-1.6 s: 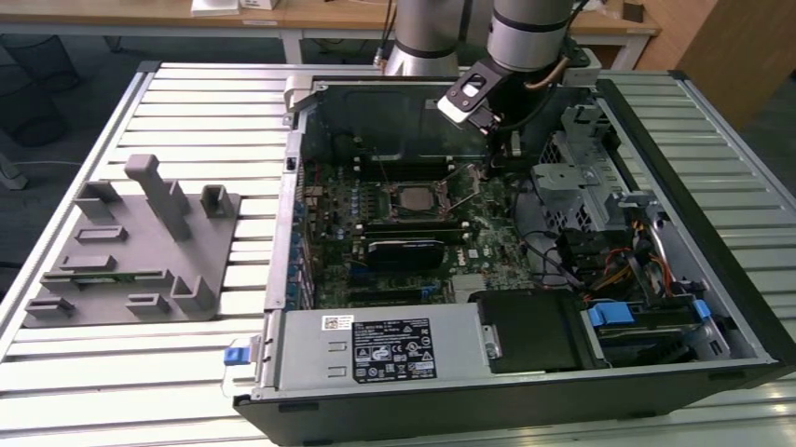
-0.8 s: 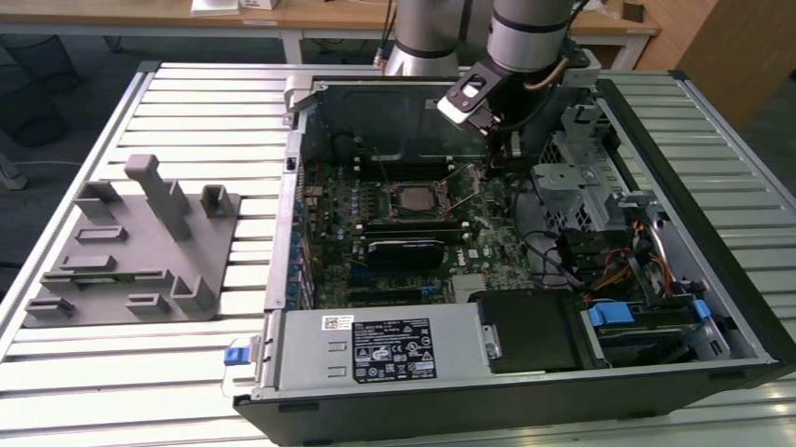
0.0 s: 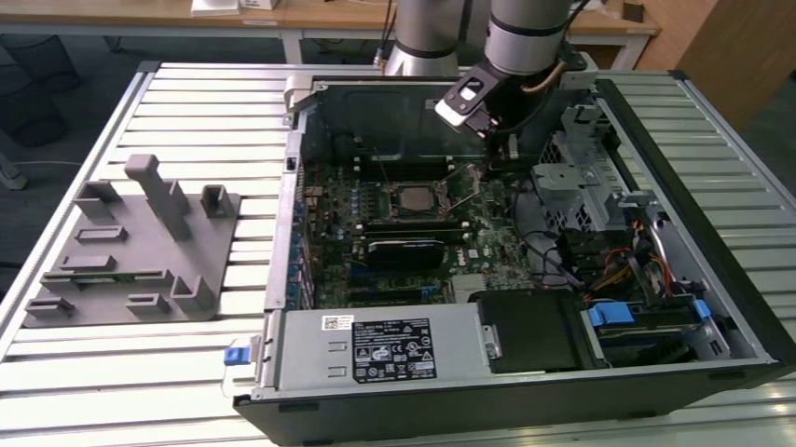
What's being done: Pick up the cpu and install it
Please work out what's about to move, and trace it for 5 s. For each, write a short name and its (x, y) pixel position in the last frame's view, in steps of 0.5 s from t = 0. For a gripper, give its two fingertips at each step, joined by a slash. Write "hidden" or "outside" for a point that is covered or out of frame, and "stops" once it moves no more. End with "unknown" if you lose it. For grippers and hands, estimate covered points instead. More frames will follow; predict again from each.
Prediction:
metal CPU socket retention plate: (460, 190) (459, 189) (456, 187) (451, 186) (449, 185) (447, 185) (444, 184) (442, 184) (434, 188) (425, 194) (418, 199)
gripper: (488, 182)/(488, 182) (482, 183)/(482, 183) (477, 183)/(477, 183) (470, 183)/(470, 183) (466, 183)/(466, 183) (463, 183)/(463, 183) (460, 183)/(460, 183) (456, 183)/(456, 183) (452, 184)/(452, 183) (447, 184)/(447, 184) (445, 184)/(445, 184)

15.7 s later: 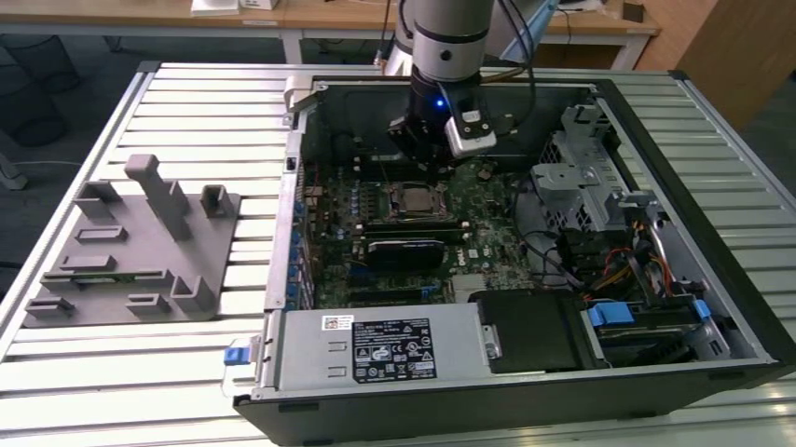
gripper: (431, 187)/(431, 187) (431, 188)/(431, 188) (431, 188)/(430, 188) (429, 189)/(429, 189) (429, 189)/(429, 189) (428, 191)/(427, 190) (425, 193)/(425, 193) (423, 195)/(422, 195) (416, 197)/(415, 197) (410, 199)/(409, 199) (407, 201)/(406, 201)

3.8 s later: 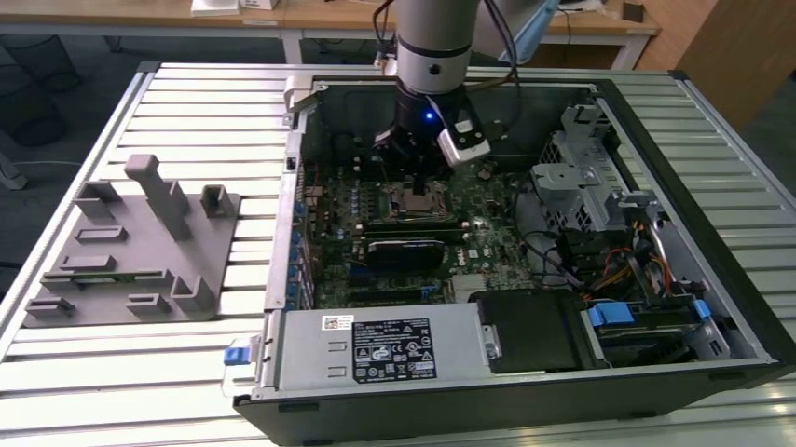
gripper: (419, 196)/(418, 196) (412, 198)/(412, 198) (407, 200)/(407, 200) (405, 202)/(405, 202) stops

